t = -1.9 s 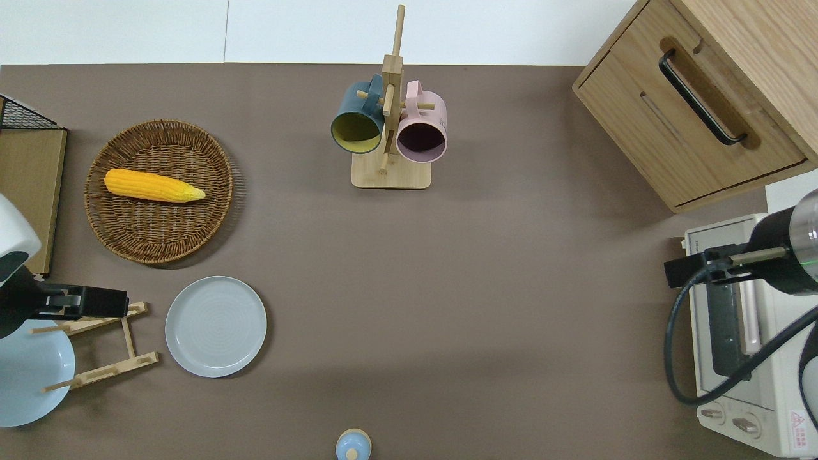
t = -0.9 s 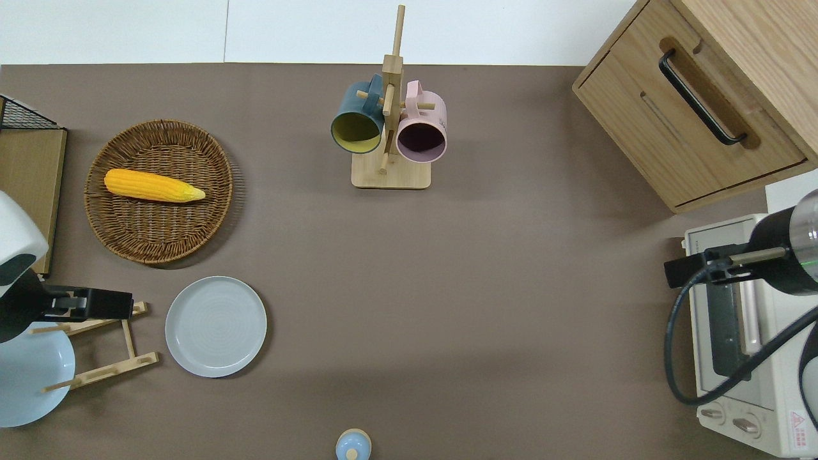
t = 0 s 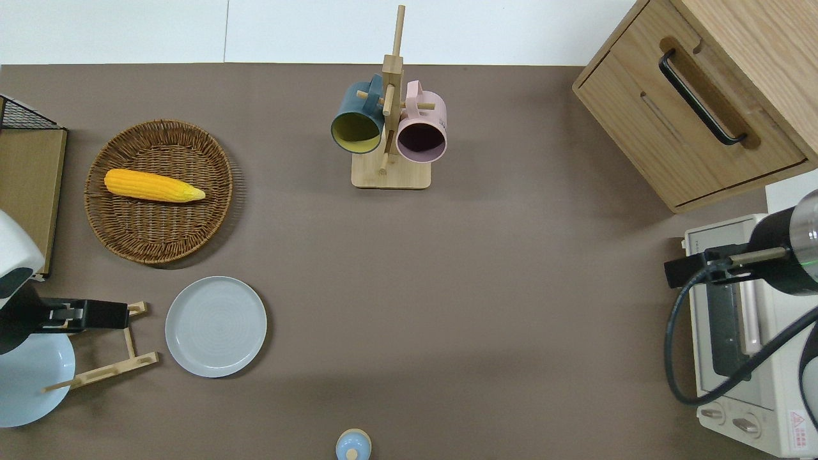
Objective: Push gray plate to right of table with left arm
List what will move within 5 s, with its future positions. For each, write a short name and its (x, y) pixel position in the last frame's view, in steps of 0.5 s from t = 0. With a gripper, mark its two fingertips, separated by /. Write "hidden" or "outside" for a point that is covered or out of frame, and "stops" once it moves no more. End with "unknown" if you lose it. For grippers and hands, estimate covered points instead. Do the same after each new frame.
gray plate: (216, 326) (216, 326) (216, 326) (216, 326) (216, 326) (228, 325) (254, 322) (279, 319) (312, 320) (351, 325) (390, 329)
robot's left gripper: (123, 319)/(49, 321) (127, 318)/(55, 320) (138, 308)/(76, 314) (154, 320)/(98, 325) (180, 322)/(131, 325) (190, 321)/(150, 323) (180, 324)/(172, 324) (203, 321)/(202, 321) (280, 330)/(278, 330) (326, 336)/(325, 337) (362, 338)/(360, 338)

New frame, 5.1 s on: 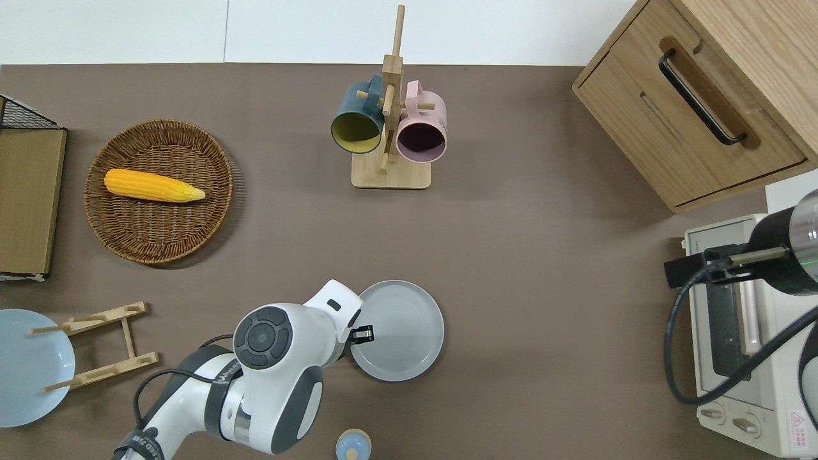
gray plate: (395, 330) (431, 325) (467, 321) (496, 317) stops
robot's left gripper: (367, 338)/(365, 338) (400, 333)/(398, 334) (441, 329)/(440, 330) (451, 328)/(449, 329) (467, 328)/(440, 334) (457, 324)/(414, 330) (395, 313)/(348, 313) (323, 302)/(272, 300) (277, 291)/(221, 292) (216, 283)/(151, 284) (171, 290)/(95, 292)

